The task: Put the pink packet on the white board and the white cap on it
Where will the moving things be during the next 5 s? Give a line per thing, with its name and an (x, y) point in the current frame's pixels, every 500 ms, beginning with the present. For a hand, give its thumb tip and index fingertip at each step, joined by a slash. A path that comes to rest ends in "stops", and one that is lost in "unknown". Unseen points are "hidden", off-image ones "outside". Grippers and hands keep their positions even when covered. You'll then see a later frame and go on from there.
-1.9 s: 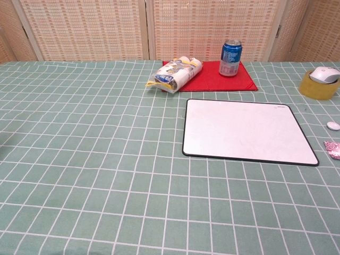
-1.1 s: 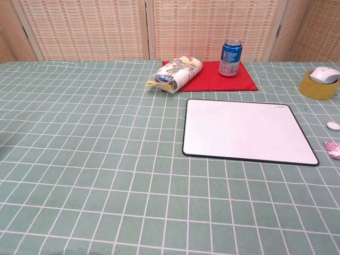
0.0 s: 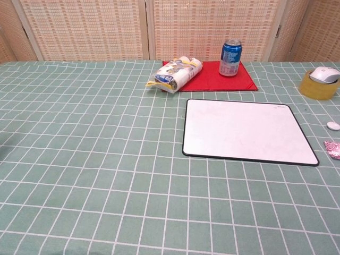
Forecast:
pink patterned packet: (338, 150) (338, 150) (338, 150) (338, 150) (337, 149) (323, 133) (266, 120) (251, 123) (253, 130) stops
robot hand: outside outside outside outside outside (333, 139)/(318, 118) (278, 129)/(266, 111) (261, 131)/(251, 114) (295, 119)/(282, 97) outside (339, 130)/(339, 115)

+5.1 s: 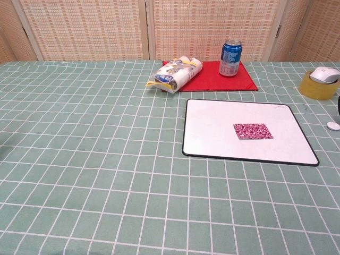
round white cap: (334, 126) (334, 126) (334, 126) (334, 126) (334, 126) (334, 126) (334, 126) (333, 126) (315, 120) (277, 124) (260, 127)
robot hand: (339, 130)/(339, 115) (339, 131)/(339, 118) (339, 131)/(335, 119) (338, 131)/(331, 120) (334, 132)/(327, 122) (335, 129)/(329, 120) (335, 131)/(329, 122) (334, 130)/(329, 121) (317, 124)/(311, 114) (280, 128)/(274, 118) (262, 132)/(256, 122)

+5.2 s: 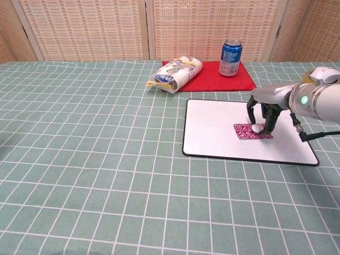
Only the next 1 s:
robot hand: (260, 133)/(254, 123) (272, 122)/(263, 104) outside

